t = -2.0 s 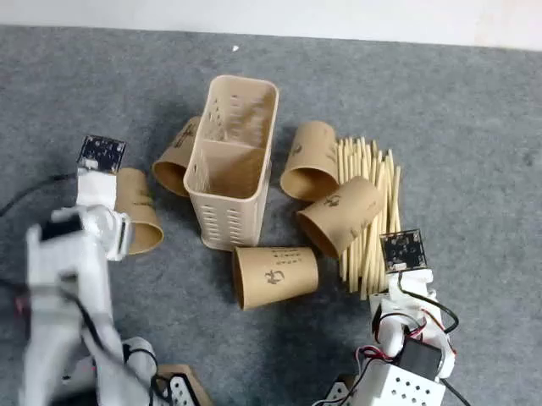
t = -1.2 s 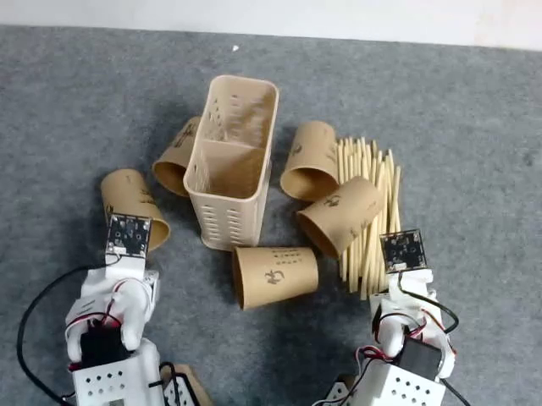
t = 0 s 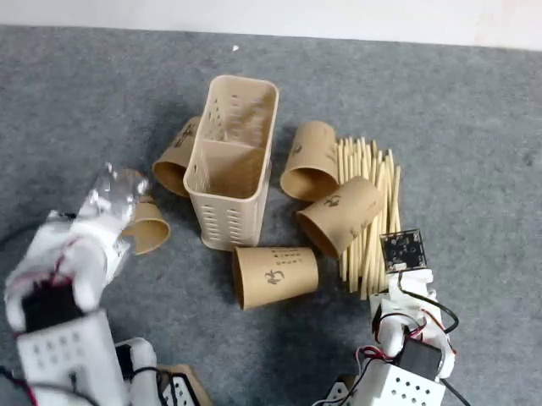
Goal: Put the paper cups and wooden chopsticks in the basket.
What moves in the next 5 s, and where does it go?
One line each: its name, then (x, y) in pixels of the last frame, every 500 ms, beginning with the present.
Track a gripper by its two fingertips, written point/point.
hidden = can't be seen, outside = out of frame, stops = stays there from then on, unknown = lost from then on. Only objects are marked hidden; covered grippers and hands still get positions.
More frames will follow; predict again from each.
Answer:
brown paper cup: (134, 210) (134, 210) (127, 186) (110, 141) (189, 124) (234, 125) (239, 112) stops
brown paper cup: (186, 156) (186, 156) (186, 156) (186, 156) (186, 156) (186, 156) (186, 156) (186, 156) (188, 156) (195, 135) (204, 109)
left gripper: (121, 239)/(75, 215) (133, 240)/(95, 201) (117, 195)/(106, 184) (95, 149)/(85, 138) (171, 132)/(162, 120) (225, 130)/(201, 109) (221, 99)/(184, 78) (119, 122)/(87, 108) (146, 163)/(123, 133) (170, 151)/(153, 124) (185, 125)/(171, 108)

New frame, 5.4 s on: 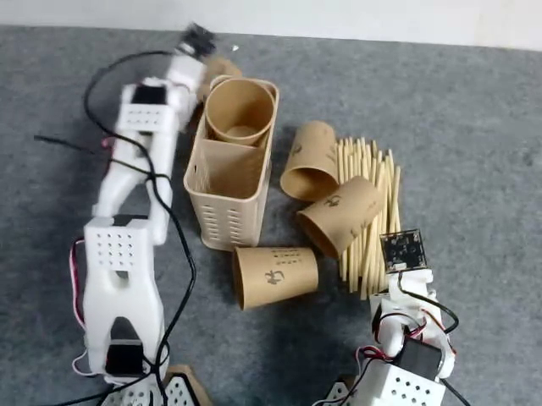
brown paper cup: (211, 88) (152, 42) (183, 63) (228, 117) (227, 112) (225, 96) (240, 103) stops
left gripper: (196, 105)/(186, 95) (134, 68)/(123, 59) (152, 95)/(142, 83) (197, 132)/(186, 120) (198, 105)/(184, 97) (218, 77)/(191, 61) (249, 90)/(213, 69) (110, 152)/(88, 142) (122, 213)/(107, 207) (130, 250)/(118, 246) (132, 251)/(120, 247)
right gripper: (383, 299)/(393, 297) (383, 299)/(393, 297) (383, 299)/(393, 297) (383, 299)/(393, 297) (383, 299)/(393, 297) (383, 299)/(393, 297) (383, 299)/(393, 297) (373, 303)/(384, 300) (358, 276)/(370, 272) (342, 260)/(356, 254) (326, 259)/(339, 251)

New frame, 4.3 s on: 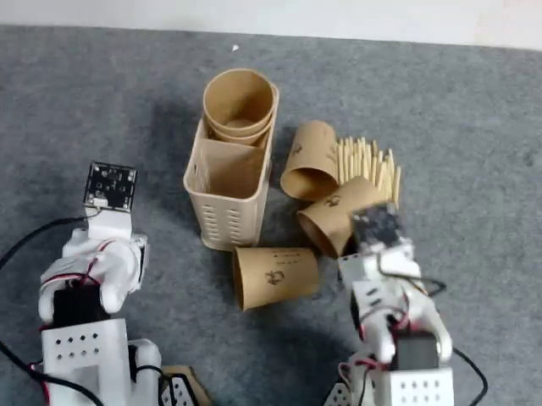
brown paper cup: (340, 217) (341, 216) (341, 216) (355, 197) (361, 188) (362, 188) (362, 187) (354, 197) (335, 189) (283, 122) (251, 123)
brown paper cup: (311, 162) (312, 161) (312, 160) (319, 154) (319, 151) (318, 151) (318, 151) (307, 147) (295, 144) hidden (295, 144)
right gripper: (349, 260)/(362, 255) (333, 259)/(346, 252) (316, 259)/(329, 250) (334, 234)/(349, 226) (367, 191)/(384, 183) (345, 218)/(384, 191) (341, 218)/(393, 178) (352, 211)/(385, 185) (354, 195)/(368, 180) (313, 139)/(331, 111) (274, 117)/(290, 104)

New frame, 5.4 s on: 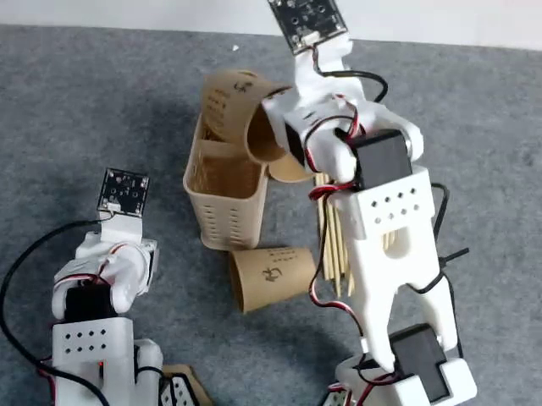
brown paper cup: (250, 116) (235, 98) (240, 105) (238, 104) stops
brown paper cup: (272, 277) (272, 277) (272, 277) (272, 277) (272, 277) (272, 277) (272, 277) (286, 277) (279, 251) (298, 163) (268, 98)
left gripper: (138, 254)/(126, 250) (138, 254)/(126, 250) (138, 254)/(126, 250) (138, 254)/(126, 251) (137, 255)/(125, 251) (121, 253)/(109, 251) (107, 255)/(95, 255) (108, 254)/(96, 254) (108, 254)/(97, 254) (111, 253)/(99, 252) (116, 251)/(104, 250)
right gripper: (268, 105)/(286, 91) (218, 103)/(273, 64) (235, 116)/(284, 88) (246, 149)/(288, 124) (257, 182)/(292, 161) (258, 277)/(285, 256) (239, 300)/(269, 271) (264, 275)/(283, 259) (296, 239)/(309, 230) (320, 154)/(341, 144) (291, 89)/(317, 79)

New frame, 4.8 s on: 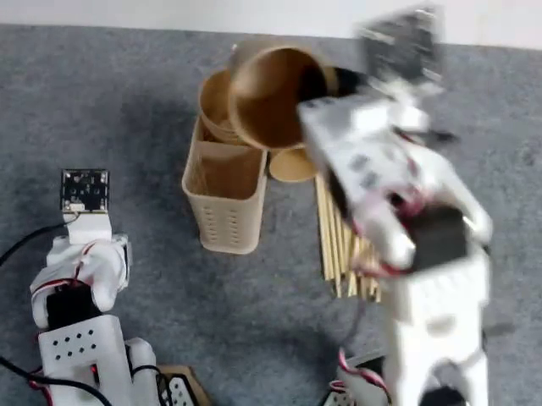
brown paper cup: (280, 95) (249, 103) (238, 100) (235, 99) (235, 99) (235, 99) (235, 99) (233, 92) stops
brown paper cup: (295, 144) (295, 144) (295, 144) (295, 144) (295, 144) (295, 144) (295, 144) (293, 140) (297, 136) (287, 117) (247, 98)
right gripper: (307, 85)/(337, 74) (267, 95)/(287, 86) (248, 86)/(308, 61) (261, 113)/(322, 82) (282, 150)/(334, 114) (303, 186)/(346, 146) (300, 172)/(326, 115) (304, 157)/(320, 132) (315, 150)/(327, 134) (310, 123)/(323, 110) (273, 94)/(287, 82)

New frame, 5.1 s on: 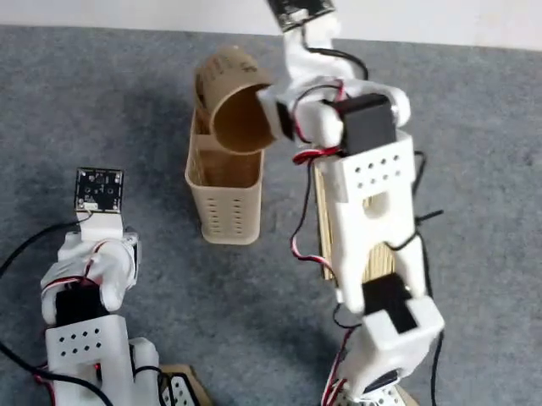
brown paper cup: (229, 107) (229, 107) (229, 107) (229, 107) (231, 107) (236, 107) (242, 107) (232, 107) stops
brown paper cup: (229, 102) (229, 102) (229, 102) (229, 102) (231, 102) (237, 103) (243, 103) (232, 103) stops
brown paper cup: (229, 96) (229, 96) (229, 96) (229, 96) (231, 97) (238, 98) (244, 99) (232, 99) stops
brown paper cup: (229, 90) (229, 90) (229, 90) (229, 90) (231, 91) (238, 93) (245, 95) (232, 95) stops
brown paper cup: (237, 101) (230, 98) (238, 101) (243, 105) (240, 104) (244, 99) (247, 93) (233, 91) stops
beige plastic basket: (227, 157) (227, 157) (227, 157) (227, 157) (228, 157) (233, 157) (239, 157) (229, 157) stops
right gripper: (263, 96)/(277, 85) (255, 93)/(269, 82) (262, 95)/(277, 84) (265, 95)/(282, 84) (256, 92)/(279, 81) (243, 93)/(274, 79) (230, 94)/(268, 77) (241, 88)/(284, 72) (358, 162)/(394, 151) (369, 217)/(405, 207) (364, 227)/(393, 218)

